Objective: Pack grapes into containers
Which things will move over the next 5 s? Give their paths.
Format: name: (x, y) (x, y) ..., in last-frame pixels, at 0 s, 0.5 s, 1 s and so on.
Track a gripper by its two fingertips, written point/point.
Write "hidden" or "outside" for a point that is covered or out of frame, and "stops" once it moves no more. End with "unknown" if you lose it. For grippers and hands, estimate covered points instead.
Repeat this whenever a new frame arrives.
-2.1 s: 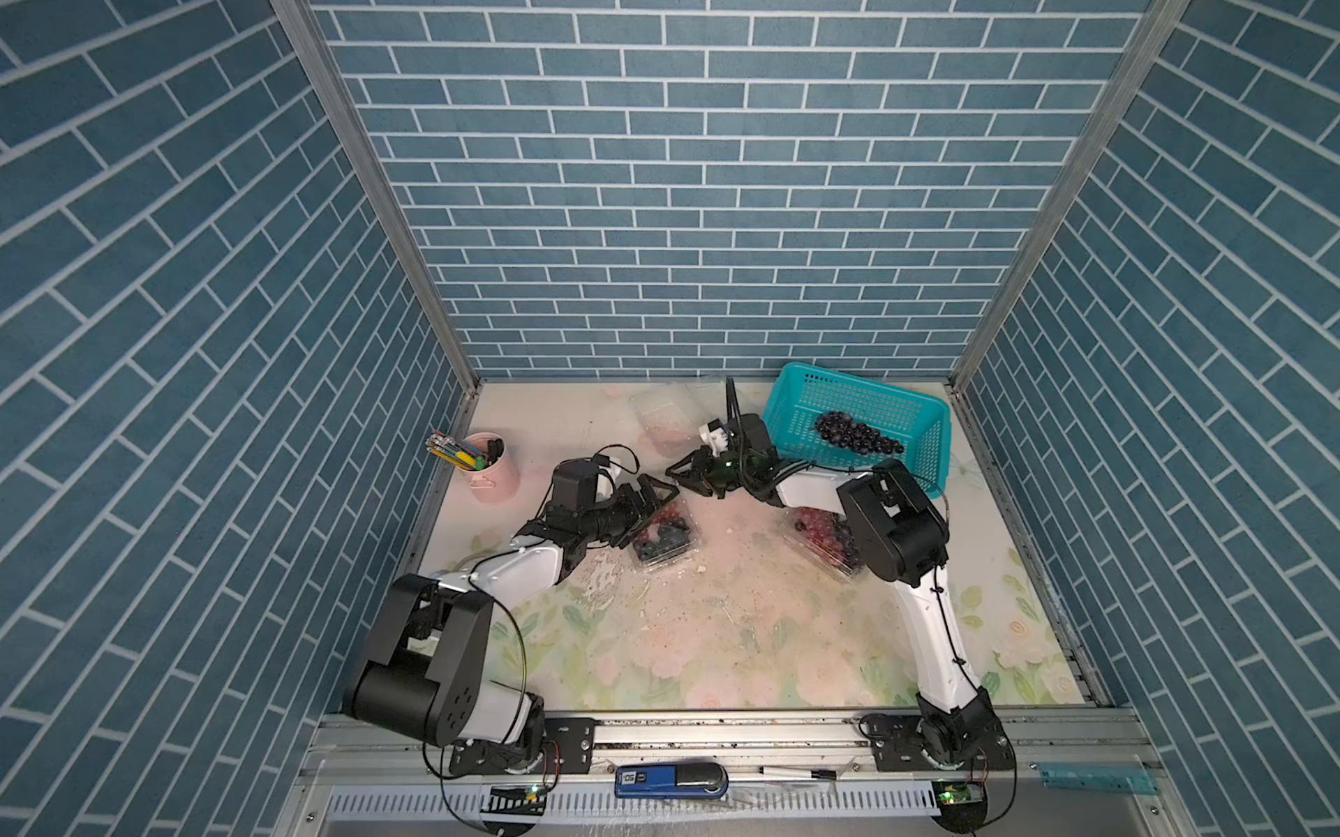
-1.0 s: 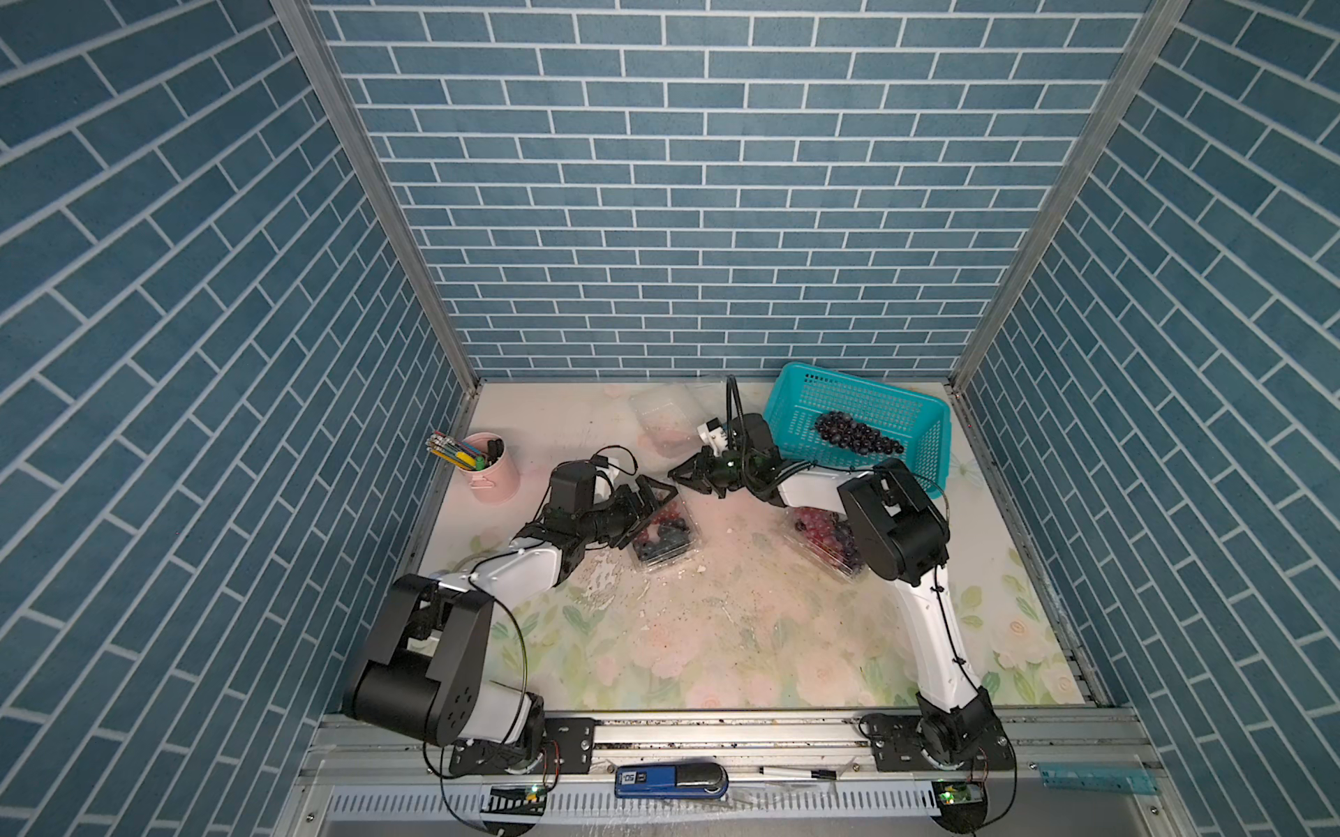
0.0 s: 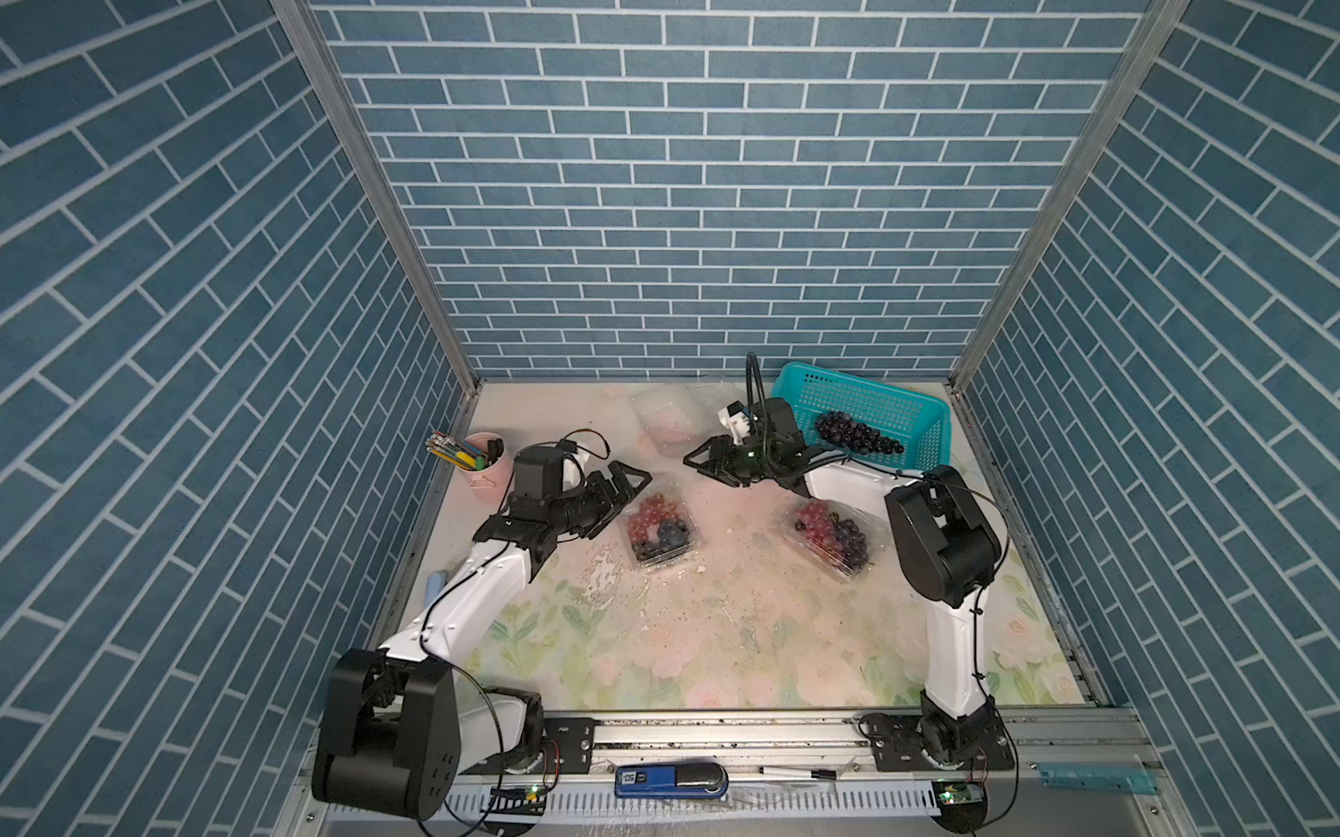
clear clamshell of mixed grapes: (657, 529) (667, 523) (676, 516) (678, 513) (679, 514) (687, 510) stops
robot's left gripper: (622, 506)/(650, 478) (618, 530)/(642, 495) (654, 477)/(678, 445) (616, 477)/(641, 443) (637, 547)/(656, 506) (654, 516)/(672, 476) (650, 485)/(669, 448) (611, 498)/(633, 461) (629, 545)/(638, 517) (636, 534)/(642, 511) (642, 532)/(646, 520)
robot's right gripper: (683, 461)/(696, 470) (692, 501)/(718, 512) (692, 517)/(720, 530) (715, 474)/(754, 482) (686, 456)/(723, 456) (688, 487)/(722, 489) (699, 498)/(732, 504) (712, 493)/(748, 502) (700, 460)/(735, 467) (699, 470)/(735, 476) (699, 475)/(735, 481)

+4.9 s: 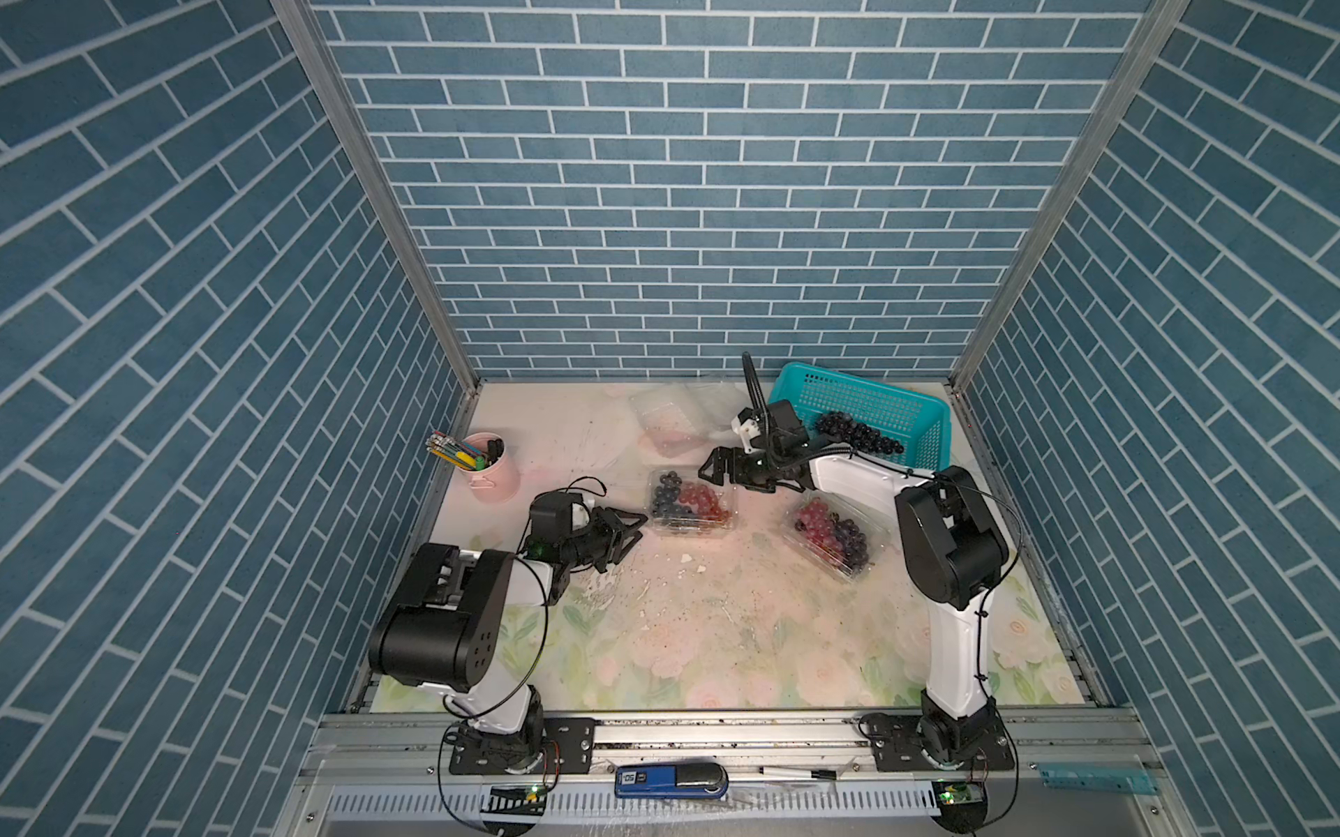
clear clamshell of mixed grapes: (691, 504) (693, 503) (694, 503) (695, 502) (695, 502) (695, 502) (671, 503) (648, 504) (624, 504) stops
robot's left gripper: (642, 534)/(647, 518) (646, 527)/(649, 518) (648, 521)/(650, 516) (648, 520)/(650, 516) (648, 519)/(650, 516) (633, 530)/(647, 504) (616, 522)/(641, 488) (608, 522)/(633, 487) (585, 524)/(608, 487) (615, 494)/(644, 464) (653, 421)/(685, 398)
robot's right gripper: (699, 474)/(735, 480) (699, 474)/(735, 480) (699, 477)/(734, 483) (699, 478)/(734, 485) (699, 480)/(734, 487) (703, 478)/(739, 485) (725, 484)/(764, 492) (683, 496)/(721, 503) (628, 481)/(664, 492) (732, 453)/(777, 460) (740, 465)/(786, 470)

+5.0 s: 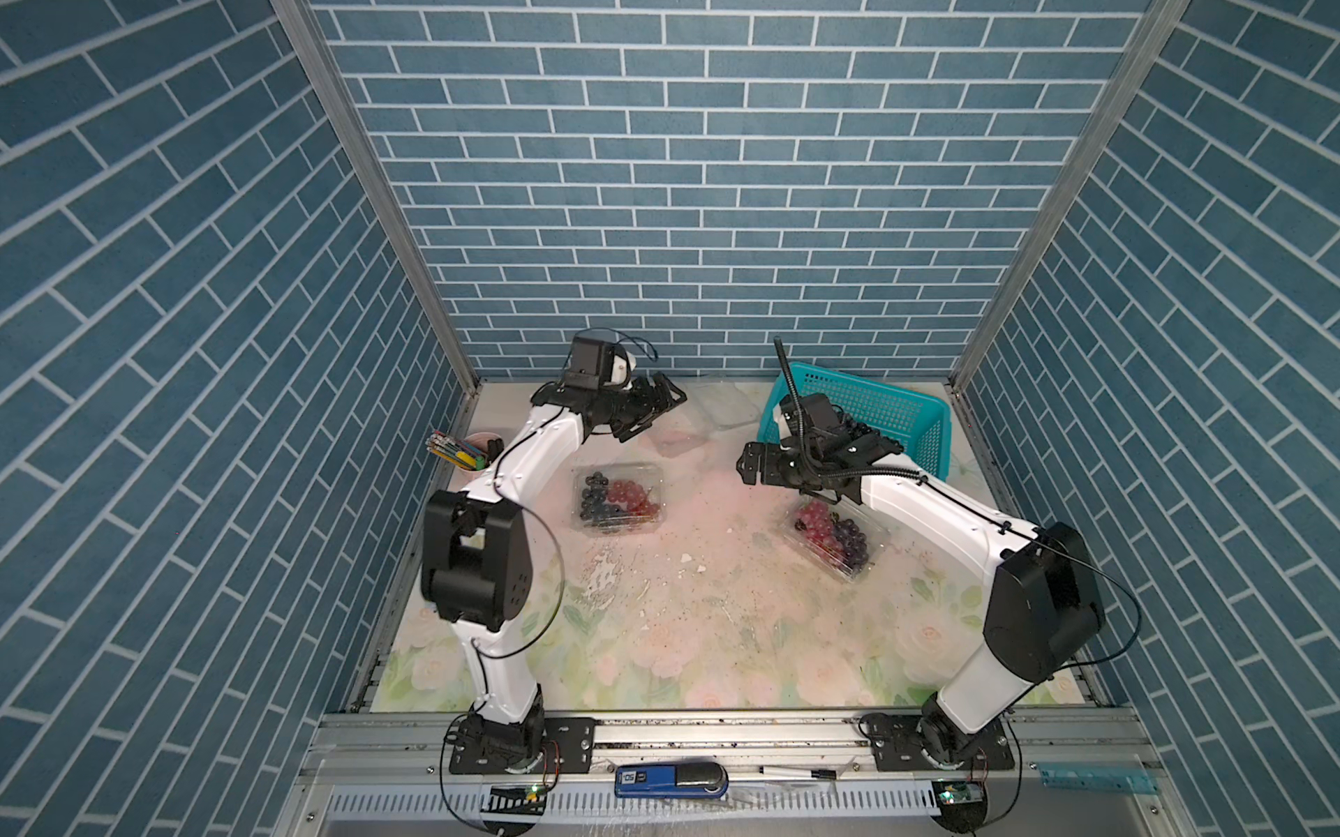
clear plastic clamshell: (687, 416) (687, 416) (687, 416) (683, 416) (683, 416) (683, 416) (679, 415) (682, 442) (687, 481) (695, 509) (699, 515)
robot's left gripper: (653, 421)/(685, 398) (667, 420)/(708, 426) (673, 426)/(709, 441) (677, 439)/(702, 449) (686, 437)/(695, 440) (684, 444)/(695, 448) (697, 413)/(703, 414) (715, 409)/(721, 409) (720, 486)/(728, 484) (730, 501)/(750, 494) (725, 478)/(770, 467)
robot's right gripper: (740, 465)/(786, 470) (780, 462)/(825, 472) (789, 466)/(832, 478) (789, 464)/(831, 478) (790, 467)/(830, 482) (792, 469)/(832, 484) (797, 469)/(836, 485) (819, 459)/(858, 477) (826, 470)/(865, 488) (824, 476)/(863, 494) (830, 459)/(872, 476)

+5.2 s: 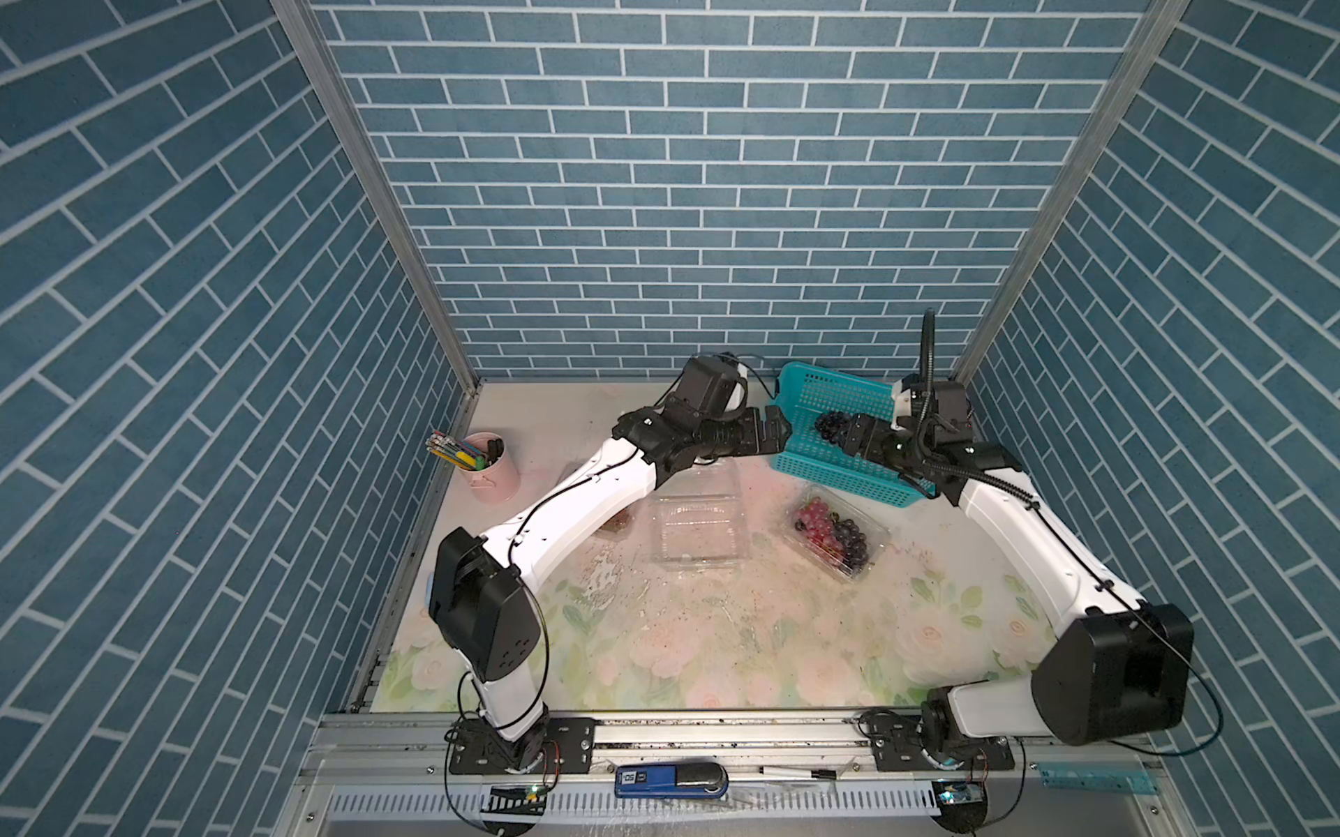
dark purple grape bunch: (856, 433) (856, 433) (853, 431) (843, 433) (836, 435) (833, 435) (832, 428) (832, 416) (833, 404) (784, 446) (722, 502)
robot's left gripper: (740, 436)/(791, 431) (765, 437)/(811, 435) (768, 436)/(810, 431) (764, 435)/(805, 427) (764, 438)/(804, 428) (763, 437)/(803, 427) (760, 445)/(800, 434) (753, 440)/(793, 430) (729, 428)/(770, 418) (672, 461)/(711, 449) (634, 496)/(667, 476)
robot's right gripper: (842, 433)/(888, 449) (858, 423)/(904, 434) (845, 425)/(886, 433) (819, 434)/(854, 449) (820, 428)/(859, 439) (817, 442)/(842, 447) (821, 444)/(831, 447) (833, 414)/(843, 419) (837, 396)/(848, 400) (769, 458)/(780, 458) (721, 503)/(731, 499)

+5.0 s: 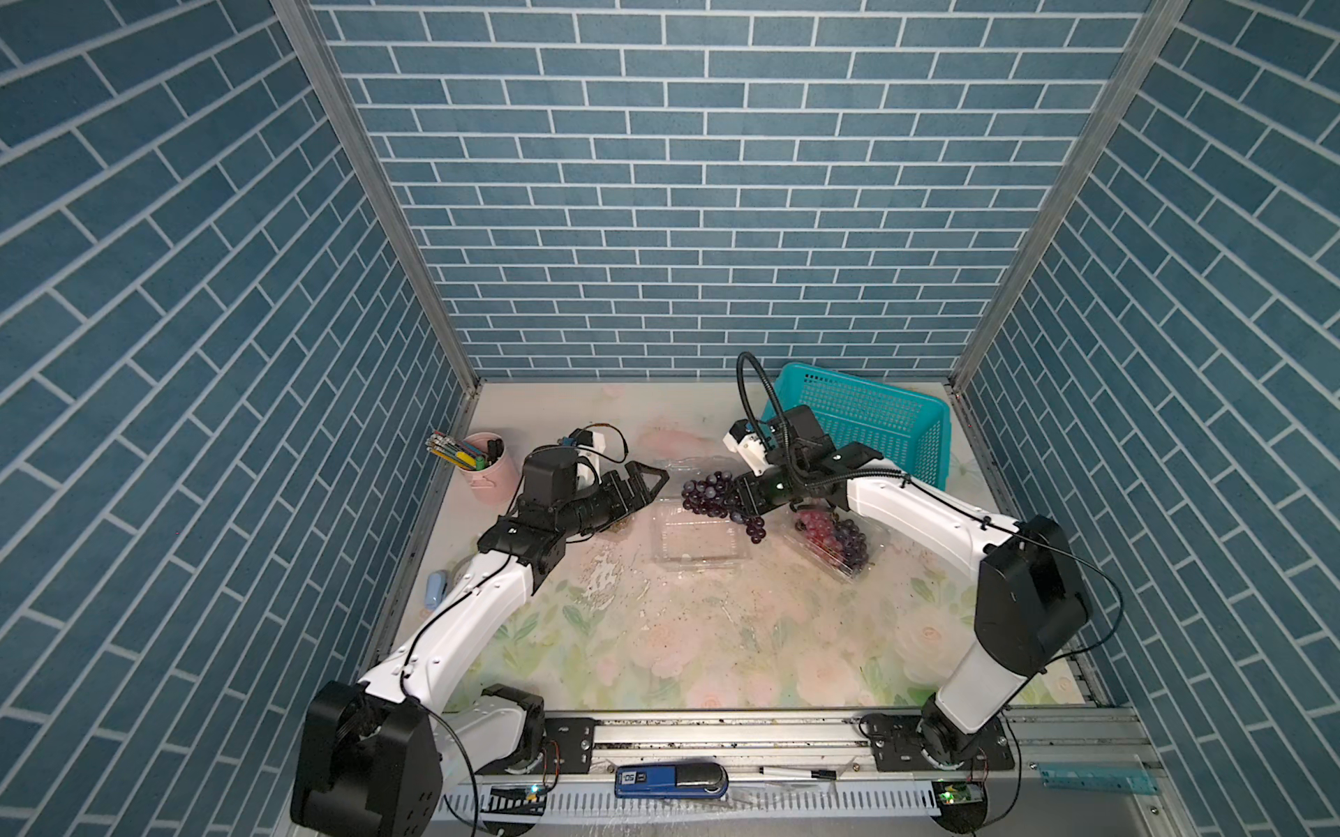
dark purple grape bunch: (722, 502) (710, 507) (704, 519) (701, 534) (699, 534) (699, 536) (699, 537) (699, 541) (698, 539) (699, 534) (703, 527)
robot's left gripper: (634, 497)/(667, 476) (627, 502)/(658, 479) (628, 504)/(658, 480) (629, 508)/(659, 483) (629, 507)/(659, 483) (628, 507)/(657, 481) (619, 521)/(644, 491) (622, 526)/(646, 495) (647, 548)/(672, 517) (655, 538)/(679, 507) (659, 520)/(683, 490)
robot's right gripper: (721, 503)/(731, 499) (703, 512)/(713, 506) (697, 521)/(708, 516) (694, 537)/(706, 531) (700, 532)/(720, 521) (689, 506)/(718, 493) (657, 521)/(686, 514) (666, 530)/(698, 519) (709, 511)/(750, 504) (707, 512)/(746, 512) (693, 476)/(730, 478)

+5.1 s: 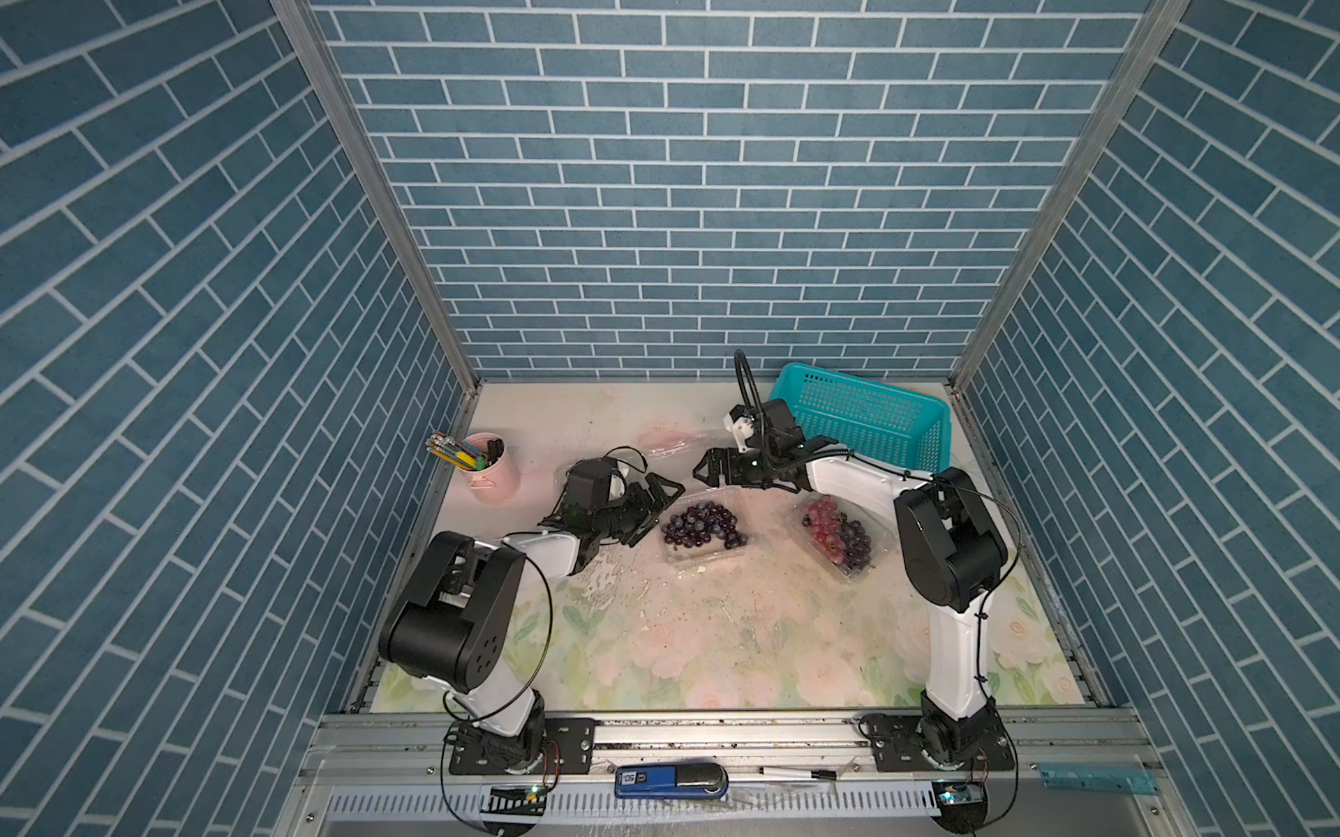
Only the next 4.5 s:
clear plastic clamshell: (699, 517) (709, 519) (721, 521) (721, 521) (723, 526) (724, 531) stops
dark purple grape bunch: (703, 525) (713, 527) (725, 529) stops
robot's left gripper: (659, 518)/(684, 489) (666, 503)/(691, 476) (680, 510)/(706, 484) (677, 506)/(705, 481) (679, 520)/(708, 496) (671, 527)/(701, 503) (663, 520)/(695, 498) (672, 507)/(703, 485) (676, 495)/(707, 475) (678, 487)/(711, 471)
robot's right gripper: (693, 474)/(730, 476) (706, 485)/(742, 487) (714, 480)/(749, 481) (714, 484)/(748, 482) (712, 483)/(745, 479) (714, 485)/(747, 480) (720, 497)/(754, 493) (720, 497)/(754, 493) (721, 488)/(755, 484) (738, 482)/(773, 478)

